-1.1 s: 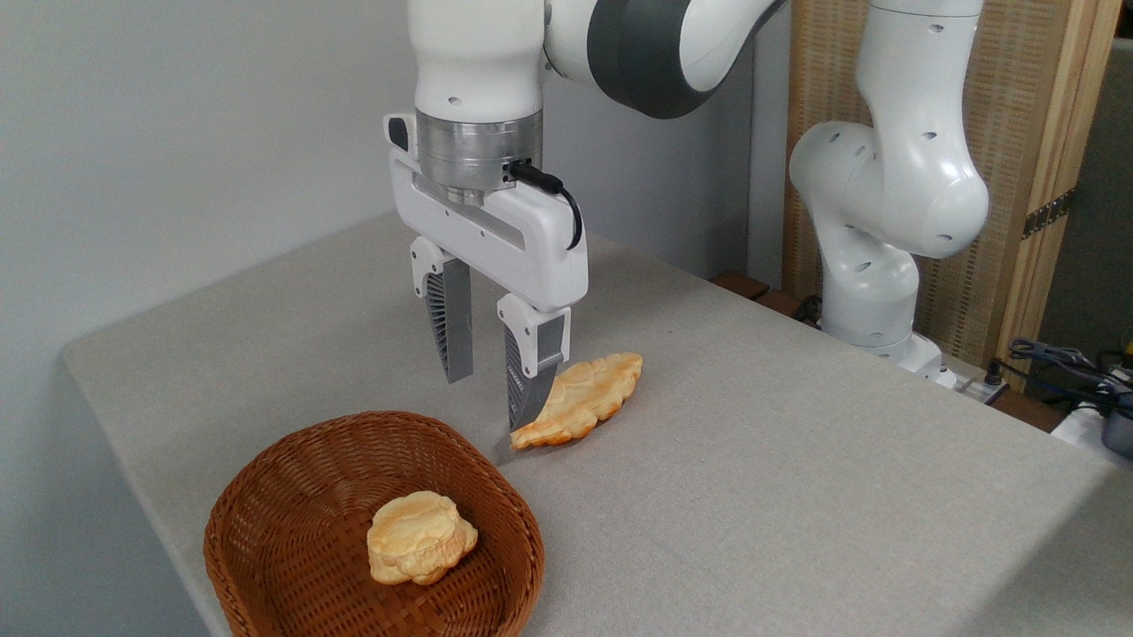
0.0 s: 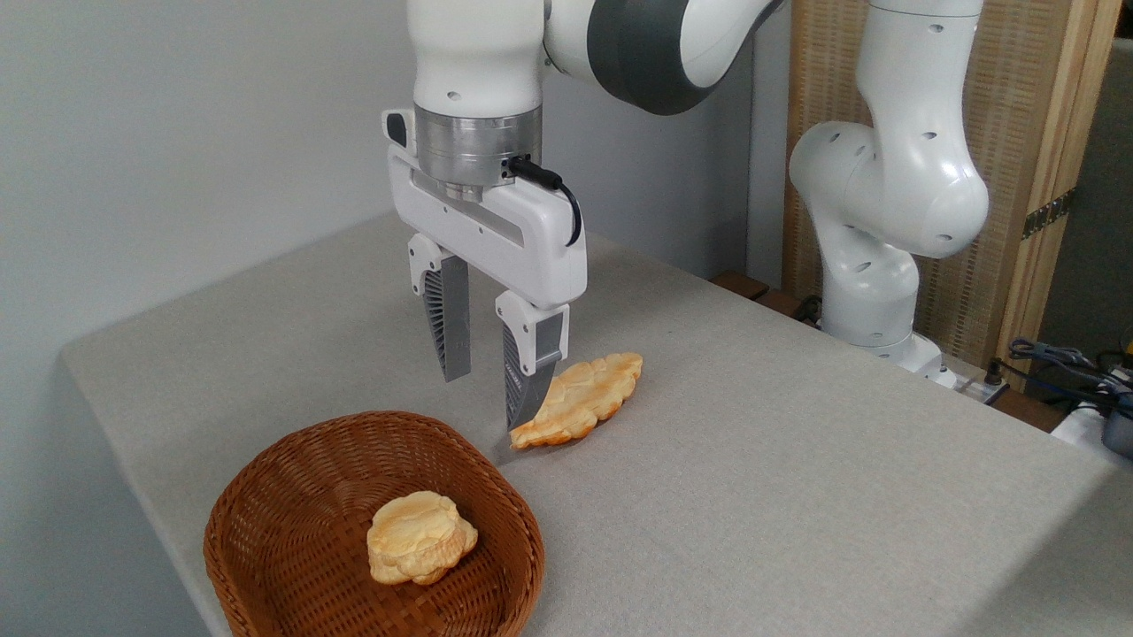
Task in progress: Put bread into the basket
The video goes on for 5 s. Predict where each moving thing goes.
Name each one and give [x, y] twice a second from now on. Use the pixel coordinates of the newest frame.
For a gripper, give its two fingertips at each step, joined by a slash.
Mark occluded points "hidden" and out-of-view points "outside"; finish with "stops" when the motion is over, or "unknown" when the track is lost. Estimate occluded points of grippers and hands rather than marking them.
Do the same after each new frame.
long braided bread: [577, 400] [577, 400] [577, 400] [574, 400] [567, 393] [565, 392] [565, 387] [562, 376] [510, 352] [407, 385] [354, 443]
white robot gripper with gray fingers: [457, 377]/[521, 426] [479, 378]/[538, 425] [526, 382]/[582, 426] [544, 402]/[588, 439] [539, 403]/[581, 440] [542, 403]/[572, 430] [542, 396]/[565, 415] [536, 382]/[559, 399] [482, 356]/[507, 375] [379, 381]/[405, 405] [329, 411]/[364, 441]

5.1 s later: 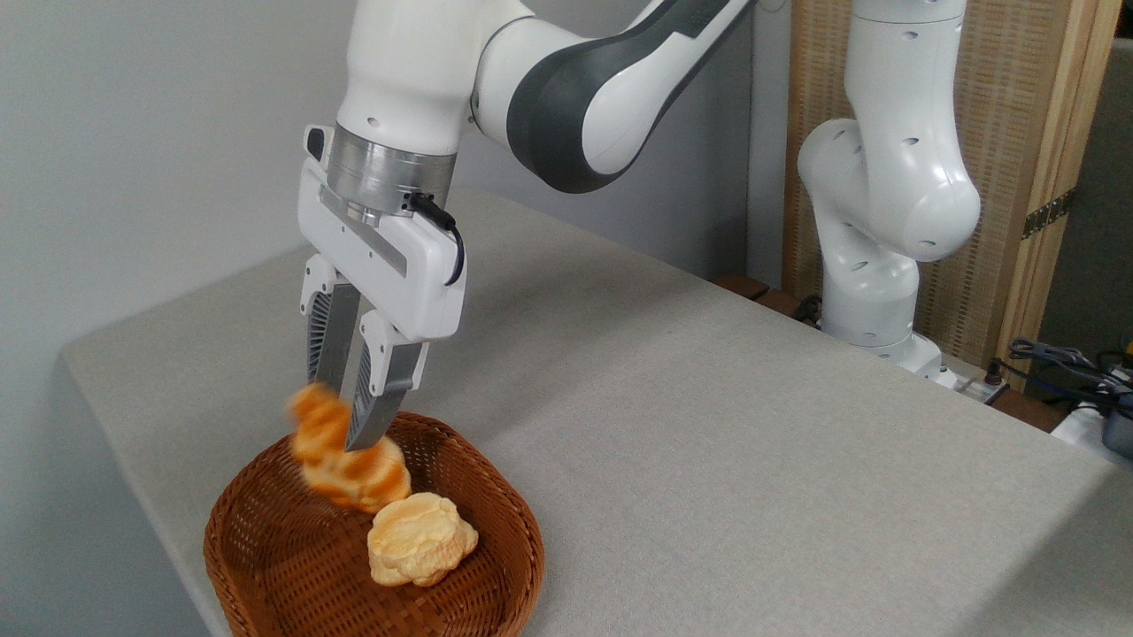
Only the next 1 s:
long braided bread: [347, 455] [336, 506] [326, 557]
white robot gripper with gray fingers: [322, 416]/[359, 448] [366, 405]/[415, 446] [409, 395]/[471, 444]

